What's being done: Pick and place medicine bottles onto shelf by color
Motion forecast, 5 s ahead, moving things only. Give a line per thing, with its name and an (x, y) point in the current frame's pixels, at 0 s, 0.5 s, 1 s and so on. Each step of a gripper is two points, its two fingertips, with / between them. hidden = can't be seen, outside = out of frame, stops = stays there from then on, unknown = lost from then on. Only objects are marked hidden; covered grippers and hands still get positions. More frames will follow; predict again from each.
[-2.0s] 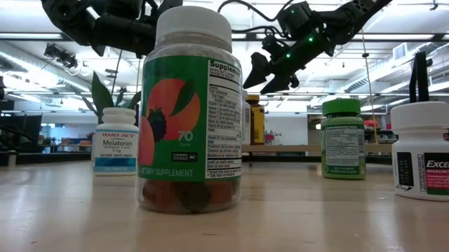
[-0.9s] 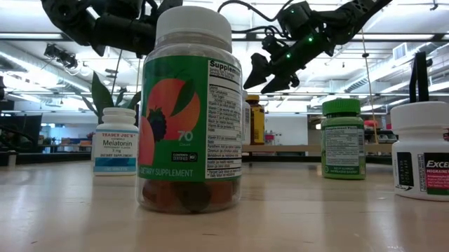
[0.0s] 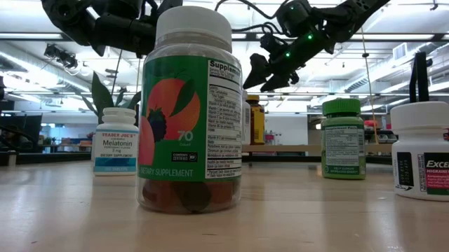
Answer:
robot's left gripper: (217, 63)/(221, 52) (217, 65)/(221, 53) (216, 66)/(220, 54) (217, 65)/(220, 54) (217, 65)/(220, 53) (217, 64)/(220, 53) (197, 60)/(199, 49) (199, 30)/(198, 15) (196, 31)/(196, 16) (194, 36)/(198, 21) (189, 35)/(194, 19)
robot's right gripper: (243, 89)/(260, 91) (237, 103)/(255, 105) (241, 103)/(258, 104) (244, 105)/(262, 105) (241, 80)/(258, 83) (238, 71)/(255, 78) (243, 69)/(255, 85) (240, 47)/(250, 68) (242, 25)/(249, 49) (260, 29)/(257, 53) (292, 39)/(283, 64)

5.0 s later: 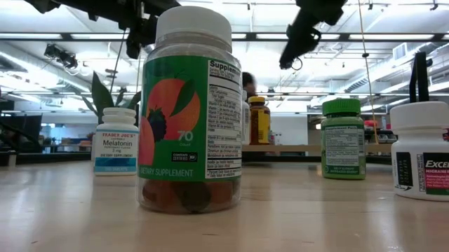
robot's right gripper: (292, 39)/(283, 64) (279, 24)/(272, 47) (297, 52)/(284, 71) (295, 50)/(284, 70) (301, 50)/(290, 72) (309, 42)/(299, 68) (334, 41)/(321, 67) (349, 59)/(328, 81) (349, 94)/(330, 108) (347, 113)/(328, 122) (337, 112)/(322, 121)

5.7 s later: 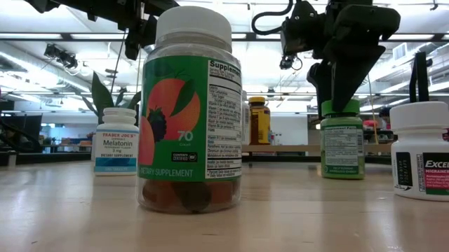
small green bottle: (342, 139) (341, 139) (341, 139) (347, 139) (347, 139) (345, 139) (314, 109) (290, 95) (291, 112) (291, 119) (287, 125)
robot's left gripper: (189, 36)/(194, 20) (189, 36)/(194, 20) (189, 36)/(194, 20) (189, 36)/(194, 20) (189, 35)/(194, 19) (189, 35)/(194, 19) (189, 35)/(194, 19) (188, 35)/(192, 19) (187, 34)/(192, 17) (187, 35)/(192, 19) (184, 31)/(187, 14)
robot's right gripper: (335, 112)/(323, 120) (336, 112)/(325, 120) (336, 112)/(325, 120) (347, 111)/(332, 120) (358, 112)/(338, 122) (353, 113)/(337, 121) (330, 82)/(319, 92) (290, 80)/(287, 86) (290, 97)/(292, 101) (288, 113)/(290, 117) (284, 113)/(287, 116)

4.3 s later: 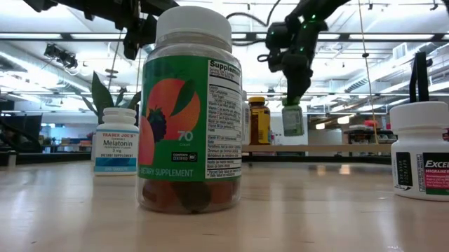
small green bottle: (293, 117) (288, 122) (285, 127) stops
robot's left gripper: (188, 35)/(192, 19) (185, 33)/(188, 16) (184, 32)/(187, 14) (184, 32)/(187, 14) (184, 31)/(187, 14) (184, 32)/(187, 14) (177, 33)/(180, 15) (174, 35)/(178, 17) stops
robot's right gripper: (288, 104)/(290, 108) (286, 114)/(289, 116) (285, 113)/(288, 116) (294, 91)/(299, 97) (307, 40)/(306, 61) outside/(338, 16) outside/(337, 6) outside outside outside outside

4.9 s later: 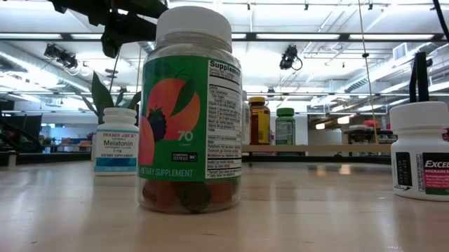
clear gummy jar with green label: (190, 112) (190, 112) (190, 112) (190, 112) (190, 112) (190, 112) (191, 112) (190, 114) (213, 109) (245, 97) (265, 96)
robot's left gripper: (171, 35)/(175, 18) (171, 35)/(174, 18) (171, 35)/(175, 18) (171, 35)/(175, 18) (171, 35)/(175, 17) (170, 35)/(174, 17) (170, 34)/(173, 16) (170, 34)/(173, 16) (170, 34)/(173, 16) (167, 31)/(170, 12) (164, 25)/(167, 4)
robot's right gripper: outside outside outside outside outside/(200, 5) outside/(191, 33) (192, 20)/(189, 68) (191, 44)/(190, 80) (198, 49)/(196, 72) (249, 57)/(242, 70) (248, 67)/(254, 74)

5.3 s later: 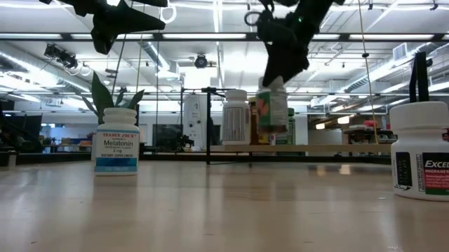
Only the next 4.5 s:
clear gummy jar with green label: (272, 106) (270, 115) (271, 119) stops
robot's left gripper: (164, 25)/(167, 4) (164, 25)/(167, 4) (164, 25)/(167, 4) (164, 25)/(167, 4) (164, 25)/(167, 4) (164, 25)/(167, 4) (169, 29)/(172, 10) (175, 32)/(177, 17) (190, 49)/(196, 38) (195, 45)/(202, 34)
robot's right gripper: (265, 86)/(272, 91) (263, 97)/(271, 101) (264, 101)/(273, 105) (262, 100)/(273, 105) (261, 83)/(275, 92) (288, 45)/(291, 67) (354, 39)/(326, 72) (415, 79)/(357, 104) outside/(370, 102) outside/(371, 121)

